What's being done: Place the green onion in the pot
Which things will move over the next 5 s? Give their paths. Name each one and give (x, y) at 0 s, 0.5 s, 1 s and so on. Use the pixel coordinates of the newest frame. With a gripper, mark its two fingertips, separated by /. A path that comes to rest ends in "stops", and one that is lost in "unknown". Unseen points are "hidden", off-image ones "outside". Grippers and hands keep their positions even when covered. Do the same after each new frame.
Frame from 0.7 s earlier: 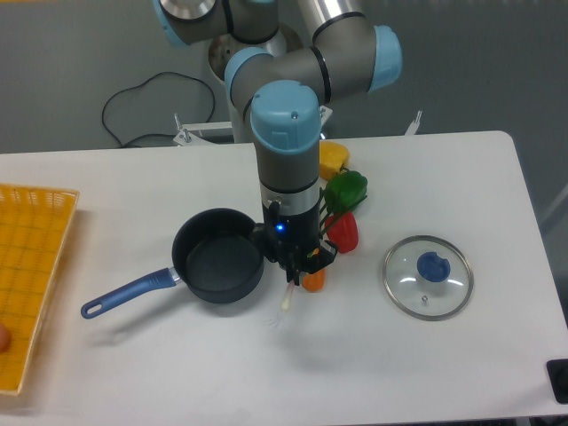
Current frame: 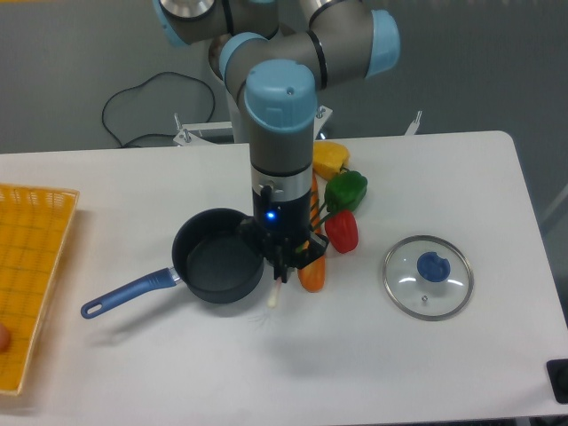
green onion: (303, 246) (248, 246) (200, 239) (182, 235) (181, 243) (182, 253) (184, 261) (188, 266) (195, 272) (200, 277) (204, 281)
gripper: (293, 279)/(285, 277) (228, 283)/(221, 281) (172, 273)/(165, 270) (147, 265)/(140, 262) (152, 280)/(145, 277) (156, 295)/(149, 292) (154, 299)/(147, 296) (159, 299)/(153, 296) (168, 308)/(162, 305) (182, 312)/(176, 308) (188, 316)/(182, 313)

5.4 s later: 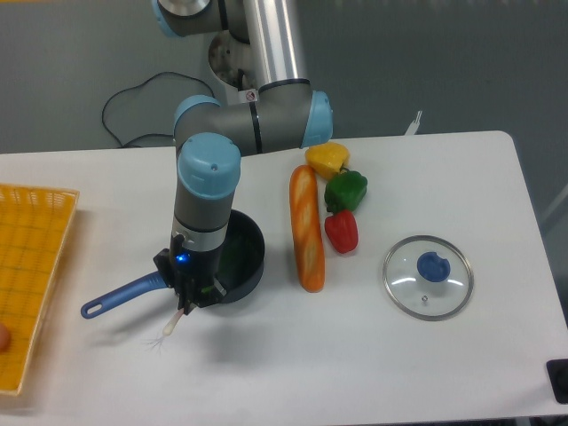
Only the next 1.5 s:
gripper: (191, 318)/(185, 314) (190, 325)/(178, 318) (199, 329)/(172, 313) (259, 317)/(214, 297)

